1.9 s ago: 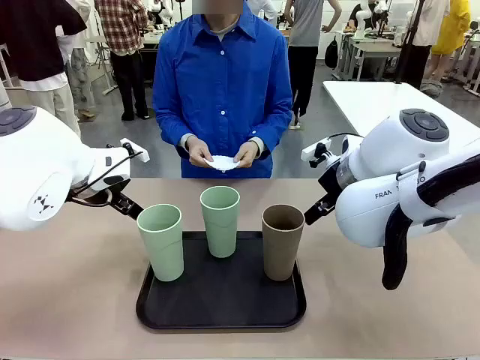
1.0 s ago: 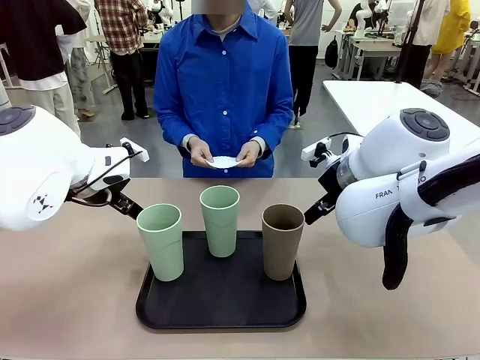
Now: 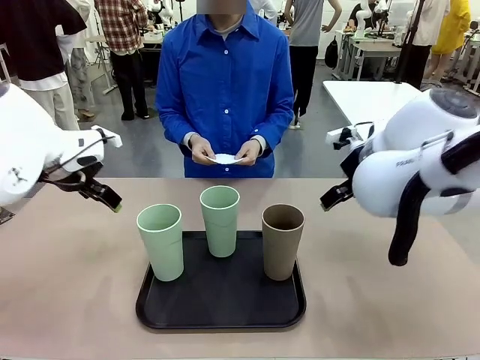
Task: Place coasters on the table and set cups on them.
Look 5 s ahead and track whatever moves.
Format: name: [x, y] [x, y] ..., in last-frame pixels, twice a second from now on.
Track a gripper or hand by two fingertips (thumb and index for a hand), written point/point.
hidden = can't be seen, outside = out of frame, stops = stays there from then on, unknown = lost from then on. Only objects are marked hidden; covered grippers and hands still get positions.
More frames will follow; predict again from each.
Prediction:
white scalloped coaster: [226, 159] [226, 159] [225, 160] [224, 160] [225, 160] [225, 160] [243, 167] [288, 185] [334, 203] [361, 213] [361, 214]
white scalloped coaster: [224, 160] [224, 160] [223, 160] [222, 160] [222, 160] [222, 160] [221, 159] [218, 157] [215, 154] [213, 151] [212, 146]
hand on the left: [215, 157]/[214, 163] [215, 157]/[214, 163] [215, 157]/[213, 163] [213, 157]/[211, 164] [213, 158]/[211, 164] [213, 158]/[211, 164] [211, 157]/[210, 163] [209, 155]/[210, 160] [206, 153]/[209, 158] [204, 151]/[209, 155] [203, 146]/[209, 151]
hand on the right: [235, 157]/[238, 163] [235, 157]/[238, 163] [236, 158]/[239, 164] [235, 158]/[239, 164] [235, 159]/[239, 164] [235, 159]/[239, 164] [251, 165]/[256, 169] [293, 181]/[298, 181] [335, 197]/[341, 193] [331, 190]/[334, 190] [258, 150]/[251, 164]
robot's left gripper: [120, 210]/[94, 196] [96, 221]/[70, 204] [81, 218]/[53, 201] [68, 190]/[53, 192] outside/[10, 182] outside stops
robot's right gripper: [349, 195]/[322, 207] [366, 208]/[335, 226] [389, 209]/[354, 230] [400, 207]/[373, 203] [457, 214]/[457, 172] outside outside stops

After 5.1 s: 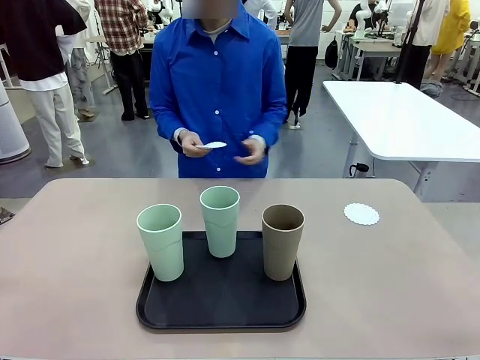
white scalloped coaster: [211, 146] [205, 151] [206, 153] [211, 155] [218, 155] stops
hand on the left: [203, 146]/[209, 150] [197, 149]/[202, 155] [198, 152]/[201, 157] [203, 154]/[203, 159] [210, 154]/[209, 159] stops
hand on the right: [243, 142]/[235, 158] [213, 148]/[209, 155] [214, 151]/[213, 157] [222, 151]/[220, 158] [229, 153]/[228, 159] [229, 152]/[228, 159] stops
robot's right gripper: outside outside [452, 174]/[440, 146] [402, 186]/[377, 192] [382, 224]/[360, 235] [361, 227]/[356, 246] [346, 210]/[368, 241] [331, 189]/[354, 226] [327, 197]/[339, 223] [328, 196]/[339, 222] [325, 211]/[337, 235]

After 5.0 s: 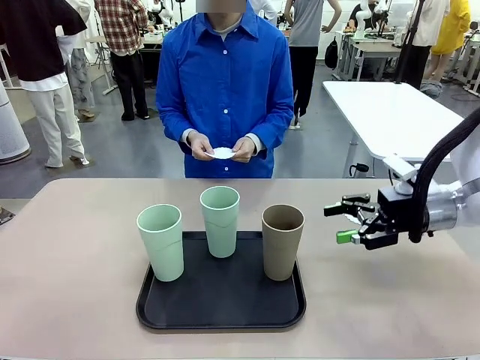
brown cup: [282, 241] [282, 241] [282, 241] [282, 241] [282, 241] [282, 241] [280, 240] [277, 241] [276, 243] [273, 243] [271, 241]
robot's right gripper: [325, 211]/[337, 235] [317, 226]/[328, 248] [305, 219]/[314, 242] [295, 225]/[305, 247] [288, 230]/[298, 252] [286, 231]/[296, 254] [283, 233]/[292, 254] [277, 235]/[287, 256] [272, 239]/[283, 260] [262, 243]/[273, 261] [260, 243]/[272, 262]

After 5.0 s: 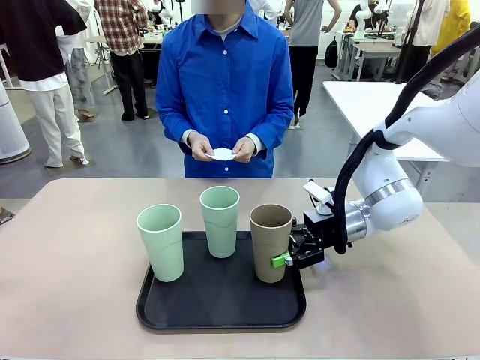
brown cup: [271, 241] [289, 204] [295, 166] [318, 154] [341, 142] [367, 134] [395, 127] [423, 120] [402, 142] [381, 161] [374, 170]
robot's right gripper: [260, 243]/[272, 262] [277, 205]/[285, 223] [284, 171]/[291, 184] [284, 169]/[291, 182] [319, 151]/[327, 164] [400, 124]/[405, 132] [408, 125]/[413, 133] [408, 126]/[413, 134] [389, 145]/[396, 157] [369, 163]/[376, 176] [363, 173]/[368, 184]

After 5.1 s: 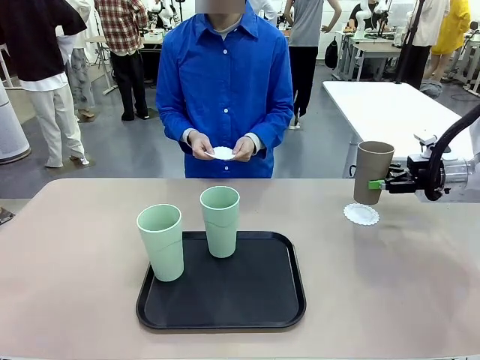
brown cup: [373, 172] [372, 174] [371, 176] [368, 185] [369, 187] [369, 189] stops
robot's right gripper: [364, 174]/[368, 184] [365, 175]/[369, 185] [362, 179]/[368, 190] [358, 186]/[365, 198] [358, 189]/[366, 201] [358, 189]/[367, 202] [358, 191]/[367, 204] [358, 190]/[368, 205] [361, 190]/[371, 205] [367, 190]/[378, 204] [379, 190]/[389, 204]

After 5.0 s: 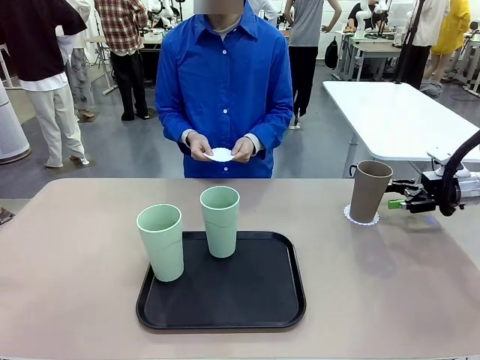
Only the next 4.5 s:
robot's right gripper: [379, 190]/[389, 204] [405, 199]/[404, 207] [430, 195]/[423, 202] [456, 178]/[440, 188] [458, 164]/[436, 174] [459, 165]/[438, 175] [459, 165]/[437, 175] [459, 165]/[438, 173] outside/[478, 152] outside

